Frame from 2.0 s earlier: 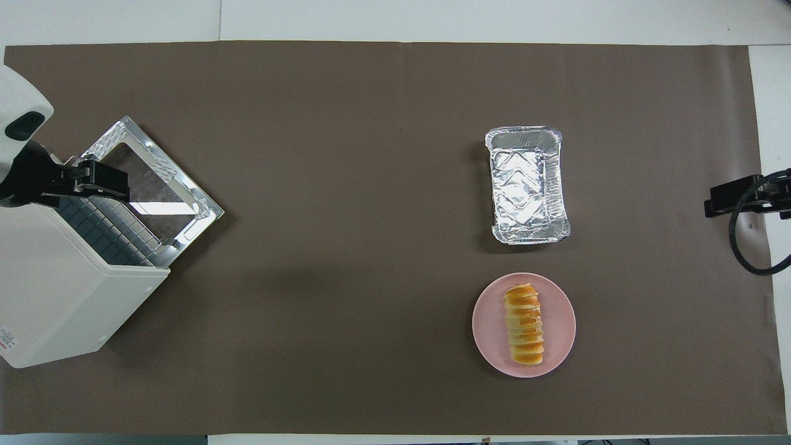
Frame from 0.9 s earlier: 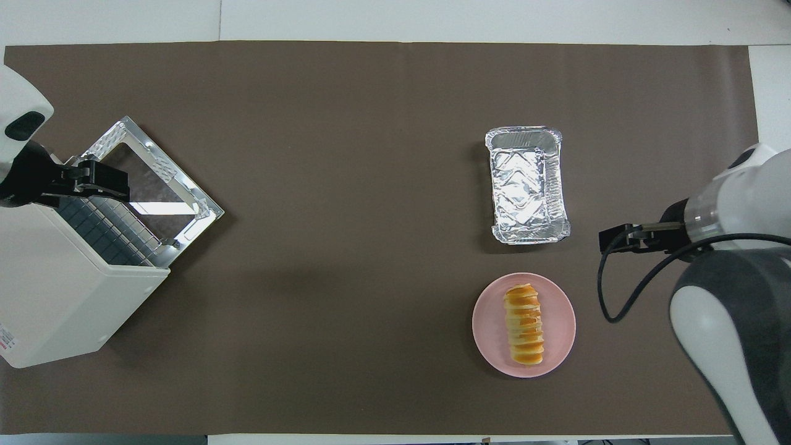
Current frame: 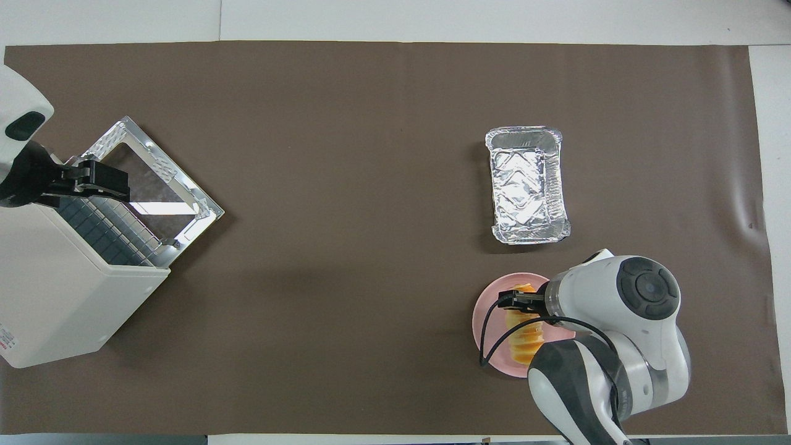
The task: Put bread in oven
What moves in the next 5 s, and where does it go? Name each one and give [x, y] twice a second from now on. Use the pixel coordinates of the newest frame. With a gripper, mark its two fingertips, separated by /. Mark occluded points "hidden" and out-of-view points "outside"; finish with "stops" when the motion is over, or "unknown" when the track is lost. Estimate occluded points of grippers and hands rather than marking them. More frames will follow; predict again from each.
ridged golden bread: [524, 324] [524, 324] [520, 323] [523, 292] [538, 232] [524, 171] [514, 188] stops
robot's right gripper: [553, 309]/[509, 303] [541, 316]/[506, 310] [525, 313]/[517, 312] [526, 280]/[521, 279] [541, 185]/[536, 185] [525, 164]/[520, 163] [518, 178]/[513, 178] [532, 174]/[505, 174] [569, 166]/[525, 163] [583, 186]/[543, 180] [559, 195]/[549, 193]

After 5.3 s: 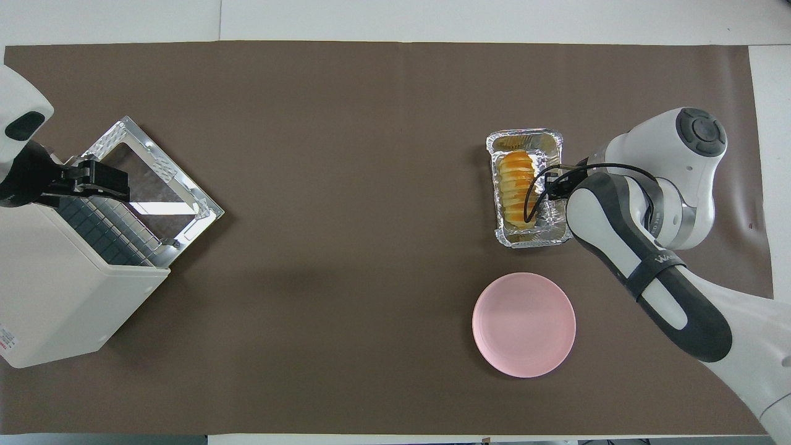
ridged golden bread: [518, 189] [483, 163] [382, 175] [317, 184] stops
aluminium foil tray: [529, 188] [492, 163] [386, 175] [318, 184] stops
robot's left gripper: [125, 193]/[59, 198] [125, 193]/[59, 198] [125, 193]/[59, 198] [125, 193]/[59, 198] [125, 193]/[59, 198] [125, 200]/[59, 205] [126, 198]/[60, 205] [165, 181]/[100, 187] [318, 155]/[263, 159] [372, 173]/[326, 177] [377, 176]/[336, 180]
robot's right gripper: [551, 194]/[550, 193] [520, 168]/[520, 168] [393, 178]/[393, 178] [352, 196]/[351, 196] [354, 195]/[354, 195] [366, 197]/[351, 195] [410, 180]/[363, 176] [552, 151]/[496, 149] [717, 169]/[653, 172] [774, 203]/[707, 202] [772, 200]/[706, 202]

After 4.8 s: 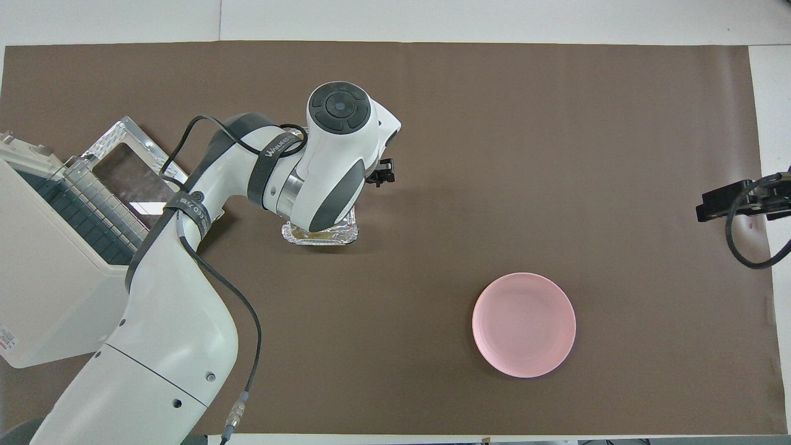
ridged golden bread: [320, 187] [321, 187] [324, 190] [297, 191] [199, 171] [158, 173] [116, 194] [99, 208] [88, 221] [82, 227] [81, 227]
aluminium foil tray: [321, 187] [323, 187] [325, 189] [299, 190] [199, 172] [156, 173] [113, 196] [96, 208] [84, 216] [78, 219] [75, 219]
robot's left gripper: [375, 179]/[332, 182] [379, 184]/[341, 187] [362, 191]/[358, 192] [331, 171]/[330, 171] [242, 147]/[241, 148] [180, 147]/[179, 147] [146, 167]/[145, 167] [132, 182]/[132, 182] [115, 197]/[114, 197] [109, 207]/[108, 208] [109, 206]/[108, 207]
robot's right gripper: [768, 211]/[702, 213] [785, 196]/[716, 199] [784, 196]/[716, 201] [781, 203]/[714, 209] stops

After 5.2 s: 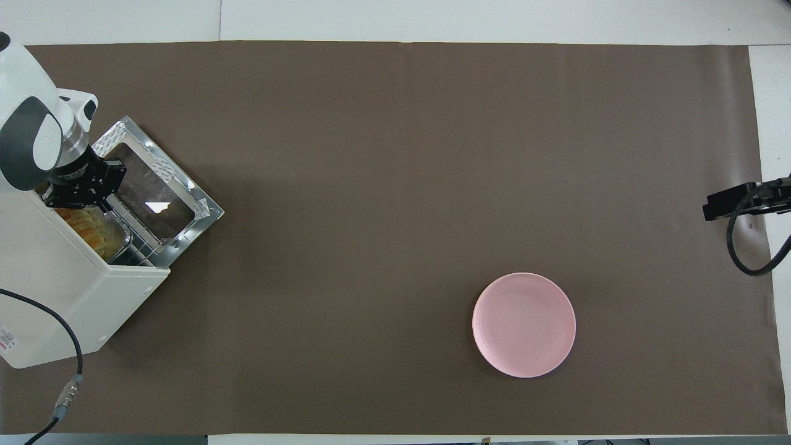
robot's left gripper: [107, 205]/[106, 206] [106, 204]/[105, 205] [114, 197]/[95, 206] [126, 152]/[78, 175] [128, 147]/[72, 163] [115, 190]/[54, 194] [138, 218]/[77, 213] [114, 231]/[51, 223] [115, 236]/[52, 229] [120, 210]/[55, 203] [125, 205]/[61, 201]

